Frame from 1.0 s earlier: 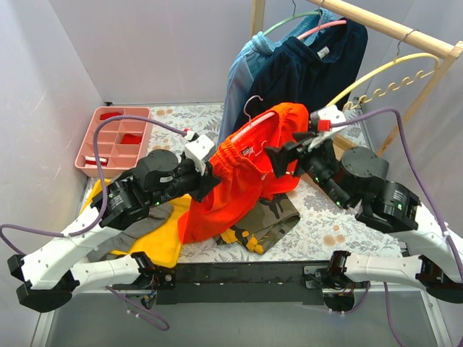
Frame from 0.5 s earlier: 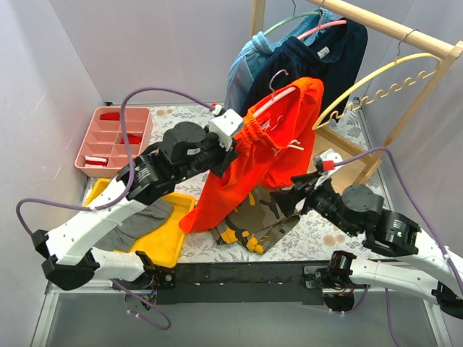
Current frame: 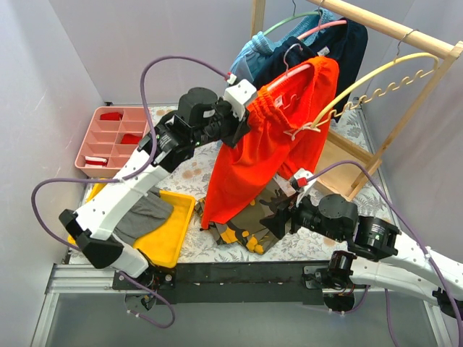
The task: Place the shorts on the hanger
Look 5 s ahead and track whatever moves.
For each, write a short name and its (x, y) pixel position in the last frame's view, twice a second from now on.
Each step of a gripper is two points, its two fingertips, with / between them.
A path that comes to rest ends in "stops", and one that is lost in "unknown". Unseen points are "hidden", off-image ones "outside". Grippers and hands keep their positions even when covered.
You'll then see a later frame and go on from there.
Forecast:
orange shorts: (273, 134) (289, 120) (300, 106) (309, 98) (321, 91) (329, 86) (333, 81) (336, 80) (337, 77) (334, 87) (333, 95)
pink hanger: (294, 82) (312, 70) (324, 54) (332, 48) (345, 43) (349, 41) (352, 39) (353, 38) (353, 36) (355, 41) (357, 46)
robot's left gripper: (248, 126)/(251, 129) (264, 111)/(266, 114) (276, 96)/(279, 99) (286, 91)/(289, 94) (298, 90)/(301, 93) (303, 86)/(306, 89) (308, 86)/(311, 88) (310, 84)/(313, 86) (312, 81)/(315, 84) (314, 74)/(320, 78) (305, 67)/(324, 81)
robot's right gripper: (259, 220)/(274, 205) (255, 234)/(267, 218) (254, 236)/(266, 221) (252, 236)/(264, 222) stops

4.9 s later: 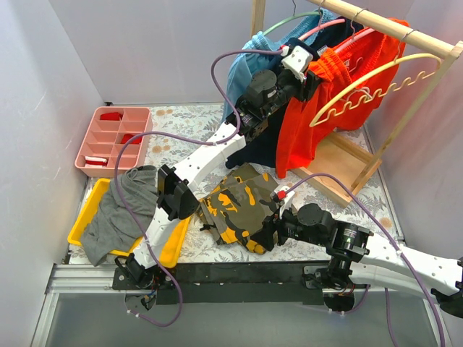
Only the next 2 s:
orange shorts: (334, 94) (326, 101) stops
robot's left gripper: (311, 67)/(323, 76) (294, 61)/(317, 79) (256, 82)/(284, 101) (215, 168)/(240, 171) (205, 195)/(230, 193)
robot's right gripper: (250, 236)/(261, 223) (250, 236)/(261, 223) (250, 231)/(264, 218) (252, 223)/(271, 211) (251, 222)/(271, 214)

